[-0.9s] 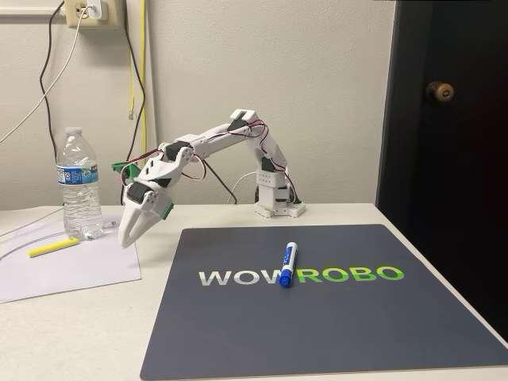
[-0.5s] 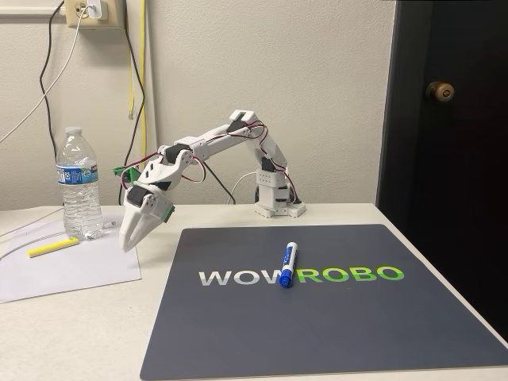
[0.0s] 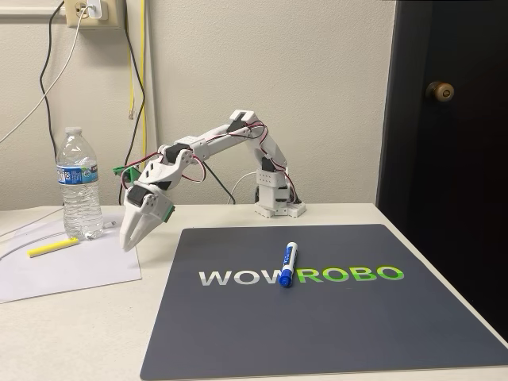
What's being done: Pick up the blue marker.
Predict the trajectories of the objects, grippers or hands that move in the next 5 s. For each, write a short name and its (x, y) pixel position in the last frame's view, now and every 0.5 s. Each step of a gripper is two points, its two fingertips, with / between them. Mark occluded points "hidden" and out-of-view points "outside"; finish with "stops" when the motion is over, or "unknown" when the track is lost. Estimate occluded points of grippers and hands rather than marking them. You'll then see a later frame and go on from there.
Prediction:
white robot gripper: (126, 251)/(123, 248) (136, 230)/(133, 228) (160, 179)/(158, 176) (208, 160)/(206, 158) (262, 164)/(262, 163) (289, 183)/(292, 183) (276, 198)/(280, 197) (269, 222)/(287, 225) (268, 246)/(297, 249) (272, 259)/(302, 262) (274, 264)/(300, 266)

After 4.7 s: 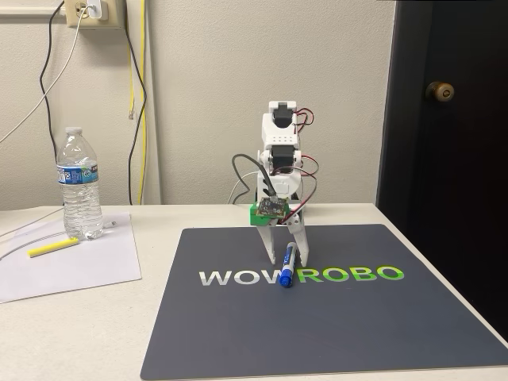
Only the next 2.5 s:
blue marker: (289, 264) (285, 264) (281, 264) (281, 225) (282, 176) (283, 127)
white robot gripper: (274, 264)/(304, 266) (275, 264)/(297, 266) (276, 264)/(290, 267) (279, 226)/(289, 226) (283, 179)/(288, 175) (287, 132)/(288, 124)

